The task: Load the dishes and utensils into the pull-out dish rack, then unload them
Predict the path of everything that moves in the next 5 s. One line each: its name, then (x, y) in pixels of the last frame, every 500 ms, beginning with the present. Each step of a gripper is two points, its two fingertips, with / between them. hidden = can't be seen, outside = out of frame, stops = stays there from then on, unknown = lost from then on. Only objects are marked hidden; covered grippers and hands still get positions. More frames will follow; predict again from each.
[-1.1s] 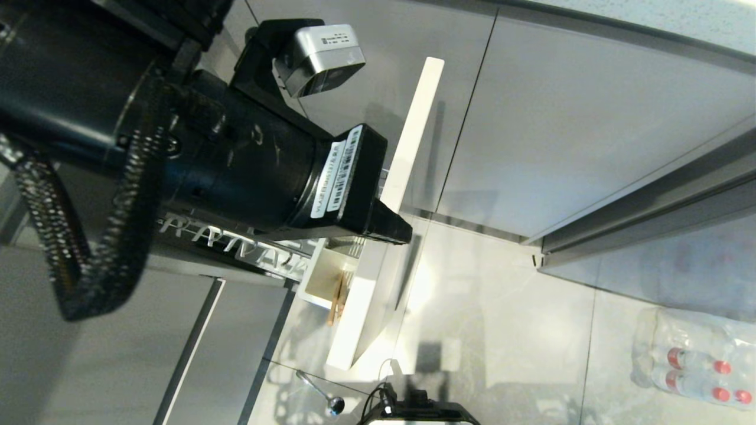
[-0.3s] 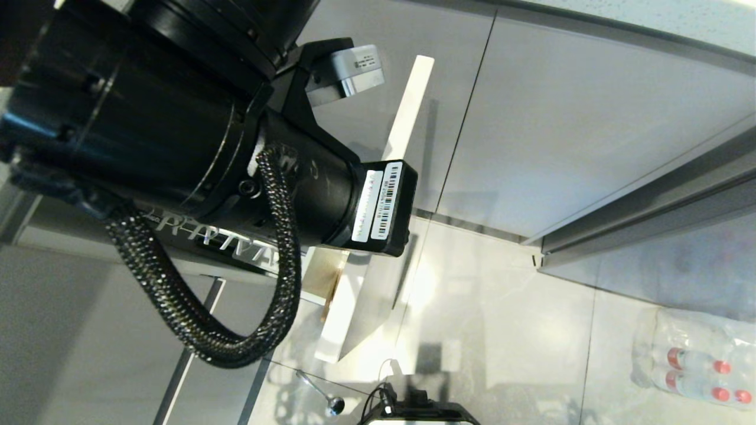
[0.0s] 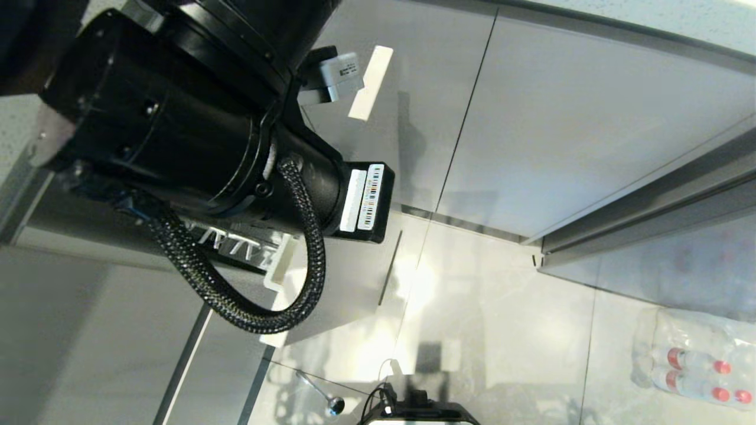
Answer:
gray pull-out dish rack drawer: (321, 208) (294, 200) (276, 196) (249, 190) (215, 182) (189, 176) (165, 172) stops
robot's left gripper: (371, 221)/(373, 221) (338, 204)/(340, 204) (295, 183)/(297, 184) (255, 168)/(257, 168) (202, 149)/(204, 149) (154, 138)/(157, 138) (149, 127)/(152, 127) outside outside outside outside

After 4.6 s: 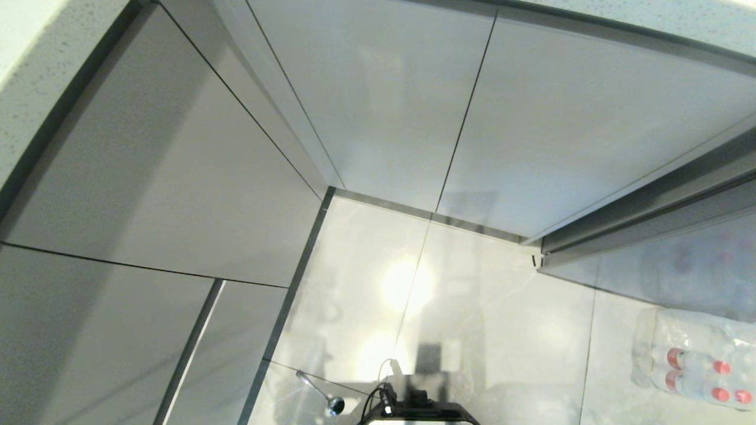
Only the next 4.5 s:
gray pull-out dish rack drawer: (165, 172) (165, 172) (168, 173) (184, 179) (207, 193) (236, 214) (256, 231) (271, 252) (281, 269) (285, 274)

